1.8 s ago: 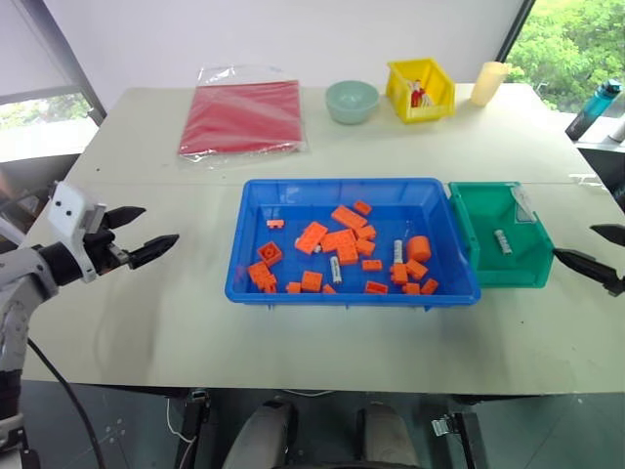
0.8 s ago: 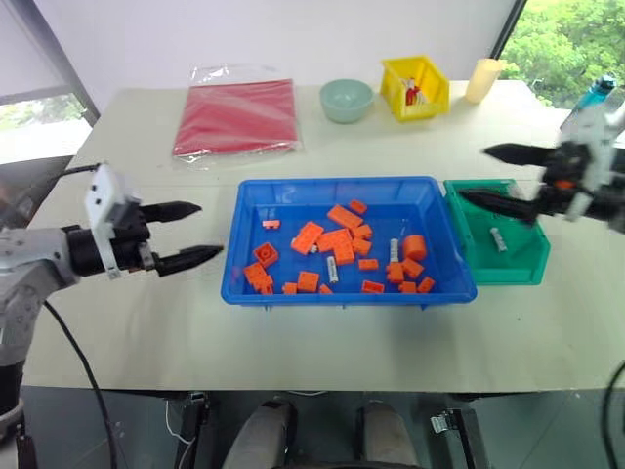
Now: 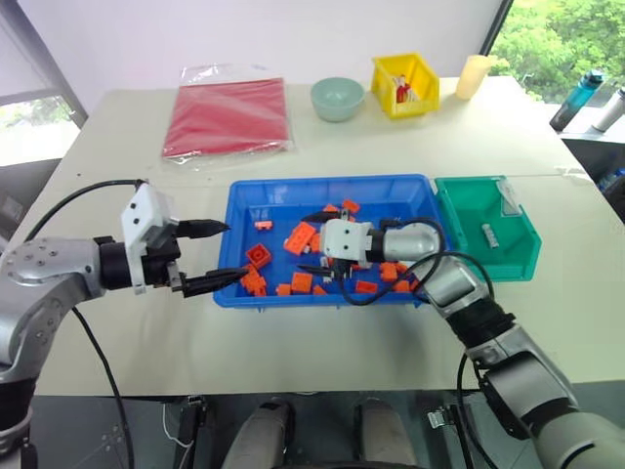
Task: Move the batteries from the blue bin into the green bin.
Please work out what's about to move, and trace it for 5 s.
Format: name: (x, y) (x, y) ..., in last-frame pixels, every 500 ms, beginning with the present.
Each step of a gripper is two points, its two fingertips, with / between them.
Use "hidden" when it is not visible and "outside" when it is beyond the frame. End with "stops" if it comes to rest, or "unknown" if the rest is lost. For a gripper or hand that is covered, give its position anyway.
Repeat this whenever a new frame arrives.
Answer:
white battery: (307, 248) hidden hidden (296, 247) (294, 247) (291, 246) (290, 247) (290, 248) (351, 246) (452, 240) hidden
long orange brick: (300, 237) (294, 237) (291, 237) (290, 235) (290, 232) (291, 227) stops
left gripper: (230, 228)/(250, 271) (233, 222)/(252, 265) (235, 218)/(254, 261) (237, 216)/(257, 259) (237, 214)/(258, 257) (237, 213)/(258, 256) (238, 216)/(258, 259) (240, 217)/(259, 261) (249, 219)/(266, 262) (263, 221)/(277, 263) (264, 222)/(279, 265)
right gripper: (301, 219)/(296, 266) (285, 226)/(283, 247) (280, 226)/(278, 243) (284, 222)/(279, 250) (284, 218)/(281, 239) (282, 212)/(284, 216) (292, 226)/(288, 235) (293, 240)/(289, 250) (356, 235)/(348, 244) (461, 220)/(446, 226) (450, 214)/(422, 228)

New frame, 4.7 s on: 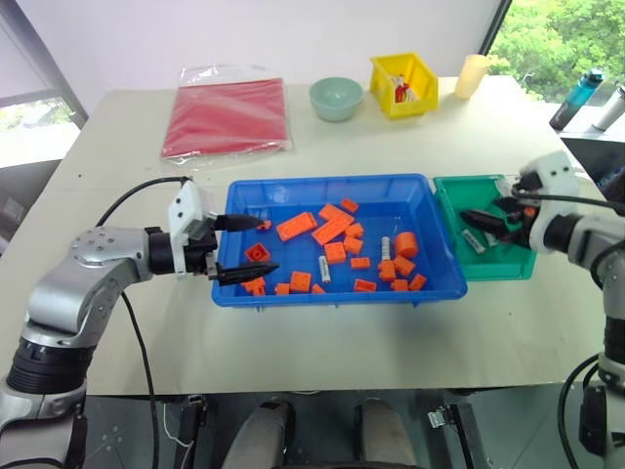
white battery: (474, 241) hidden hidden hidden hidden (472, 246) (470, 251) stops
white battery: (323, 269) (324, 269) (324, 269) (332, 271) (388, 240) (465, 198) (472, 218) (473, 229) (473, 229) (472, 229) hidden
left gripper: (266, 222)/(279, 265) (263, 223)/(278, 266) (260, 223)/(277, 266) (258, 223)/(276, 265) (263, 220)/(280, 262) (269, 220)/(286, 263) (270, 217)/(287, 260) (268, 219)/(286, 262) (263, 217)/(281, 259) (265, 208)/(282, 250) (264, 215)/(282, 257)
right gripper: (491, 201)/(459, 214) (423, 223)/(398, 238) (354, 244)/(336, 262) (327, 257)/(317, 269) (377, 225)/(371, 231) (441, 179)/(432, 192) (409, 197)/(399, 228) (393, 211)/(383, 254) (394, 210)/(387, 252) (381, 218)/(379, 259) (374, 238)/(374, 254)

